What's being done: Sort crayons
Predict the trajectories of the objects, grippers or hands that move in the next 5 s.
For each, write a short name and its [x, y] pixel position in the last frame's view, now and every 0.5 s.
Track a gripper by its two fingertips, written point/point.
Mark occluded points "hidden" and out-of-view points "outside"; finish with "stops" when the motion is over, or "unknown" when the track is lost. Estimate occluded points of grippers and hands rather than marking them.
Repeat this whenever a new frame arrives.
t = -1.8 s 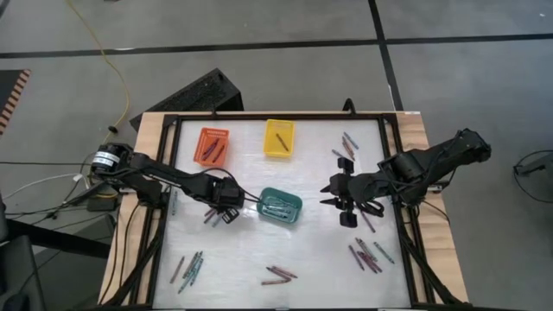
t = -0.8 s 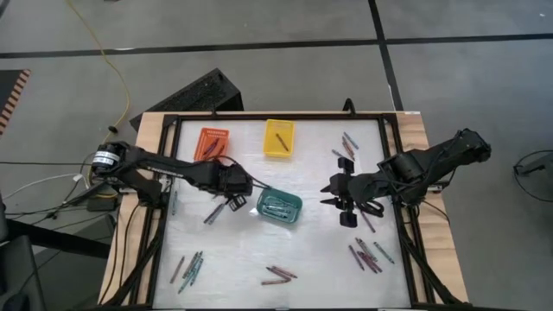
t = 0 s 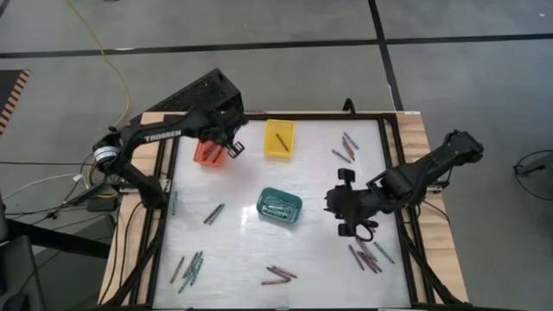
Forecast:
blue crayon: [341, 156] [341, 156] [341, 156] [341, 156] [341, 156] [341, 156] [341, 156] [340, 159] [335, 165] [314, 185] [282, 207]
left gripper: [216, 145]/[213, 143] [215, 144]/[211, 142] [216, 148]/[210, 144] [218, 153]/[209, 146] [221, 163]/[211, 154] [229, 192]/[225, 181] [238, 221]/[238, 207] [240, 228]/[242, 213] [236, 230]/[240, 216] [212, 237]/[220, 224] [188, 247]/[199, 238]
right gripper: [324, 198]/[323, 209] [338, 197]/[335, 208] [341, 192]/[336, 202] [341, 187]/[336, 195] [342, 180]/[336, 188] [344, 168]/[337, 176] [346, 157]/[339, 164] [344, 157]/[339, 162] [337, 163]/[334, 167] [316, 183]/[314, 187] [284, 205]/[283, 209]

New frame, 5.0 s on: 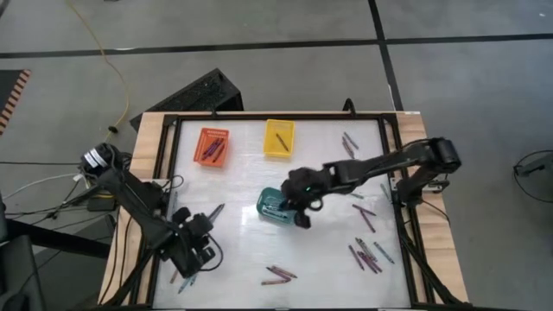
purple crayon: [213, 214] [213, 214] [213, 214] [213, 214] [213, 214] hidden hidden hidden [202, 194] [200, 192] [199, 190]
blue crayon: [217, 214] [217, 214] [217, 214] [217, 214] [217, 214] [217, 214] [218, 215] [226, 215] [235, 213] hidden hidden
left gripper: [188, 247]/[199, 238] [194, 240]/[205, 230] [200, 233]/[211, 222] [203, 228]/[213, 217] [205, 225]/[214, 215] [211, 222]/[215, 213] [214, 220]/[217, 215] [220, 220]/[223, 216] [235, 217]/[237, 213] [254, 212]/[255, 208] [272, 207]/[272, 203]
right gripper: [284, 205]/[283, 209] [282, 204]/[281, 209] [281, 204]/[279, 208] [281, 202]/[279, 209] [282, 199]/[279, 210] [284, 192]/[283, 204] [290, 190]/[289, 201] [296, 195]/[295, 207] [311, 199]/[309, 211] [329, 203]/[327, 214] [348, 207]/[344, 217]

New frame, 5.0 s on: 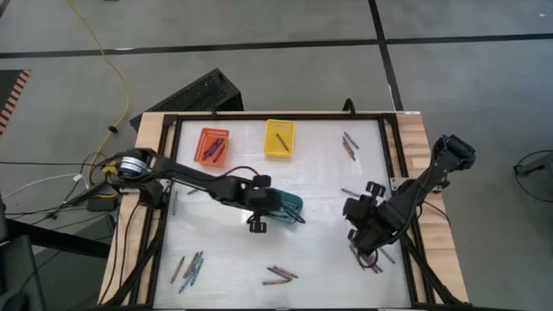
purple crayon: hidden [364, 210] [364, 210] [364, 210] hidden hidden hidden hidden [320, 200] [314, 213] [312, 215]
left gripper: [272, 207]/[272, 203] [276, 209]/[278, 203] [276, 211]/[278, 201] [276, 215]/[279, 203] [273, 224]/[276, 211] [267, 234]/[272, 220] [266, 236]/[270, 222] [275, 237]/[277, 222] [301, 228]/[298, 214] [315, 224]/[314, 210] [320, 223]/[319, 210]
right gripper: [348, 207]/[344, 217] [363, 205]/[357, 214] [367, 205]/[361, 213] [365, 205]/[359, 213] [365, 206]/[359, 213] [364, 208]/[361, 212] [364, 208]/[361, 212] [348, 204]/[346, 209] [318, 199]/[319, 203] [312, 211]/[312, 216] [310, 214]/[310, 218]

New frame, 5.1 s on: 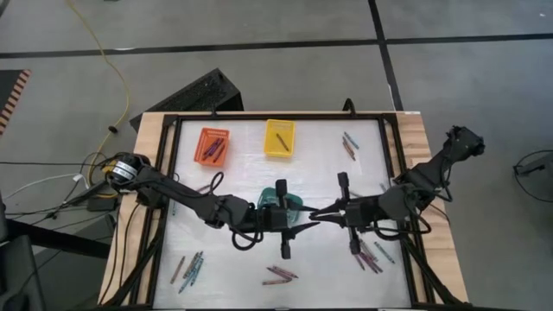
purple crayon: [311, 216] [311, 215] [296, 203] [240, 174] [226, 160] [218, 152] [219, 152] hidden hidden [219, 152] [219, 152]
left gripper: [321, 223]/[320, 210] [315, 217]/[315, 212] [299, 205]/[299, 200] [243, 172]/[241, 168] [226, 160]/[221, 156] [215, 156]/[207, 151] [212, 164]/[201, 157] [207, 177]/[196, 168] [203, 189]/[193, 178] [203, 192]/[196, 184] [203, 190]/[200, 185]
right gripper: [309, 214]/[309, 219] [311, 211]/[310, 216] [319, 195]/[318, 206] [335, 190]/[333, 205] [341, 200]/[339, 215] [344, 206]/[342, 220] stops

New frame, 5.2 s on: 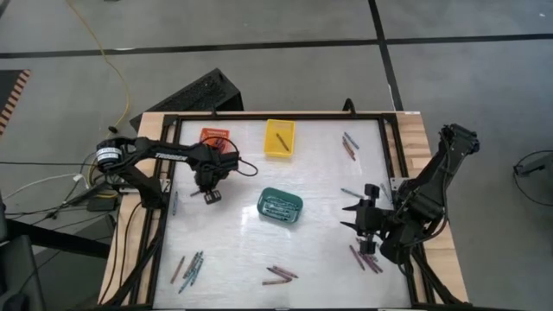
purple crayon: [200, 190] hidden [213, 149] stops
left gripper: [206, 189]/[203, 185] [220, 166]/[217, 163] [218, 150]/[215, 147] [218, 149]/[211, 144] [218, 151]/[209, 144] [215, 170]/[209, 161] [211, 199]/[212, 190] [207, 229]/[215, 218] [178, 225]/[189, 216] [176, 220]/[188, 213] [172, 213]/[185, 207]

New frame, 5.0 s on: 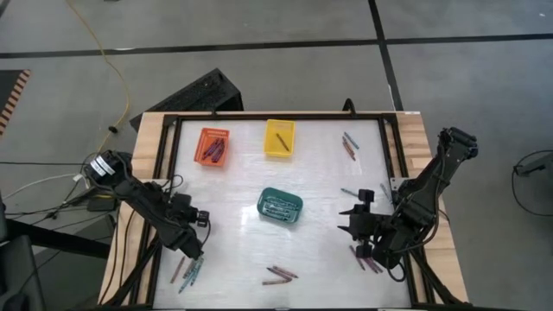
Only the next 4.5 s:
blue crayon: hidden hidden hidden [175, 203] [182, 199] [190, 182] hidden hidden hidden hidden
left gripper: [172, 213]/[185, 207] [171, 211]/[184, 206] [170, 210]/[182, 205] [168, 210]/[180, 205] [170, 212]/[181, 206] [174, 217]/[186, 210] [179, 210]/[188, 202] [184, 194]/[187, 183] [189, 178]/[186, 165] [189, 178]/[187, 166]
right gripper: [338, 213]/[337, 226] [337, 214]/[335, 228] [336, 216]/[335, 229] [335, 215]/[333, 228] [329, 212]/[327, 226] [323, 209]/[321, 223] [318, 210]/[317, 223] [314, 212]/[313, 225] [310, 215]/[309, 227] [309, 216]/[308, 228]

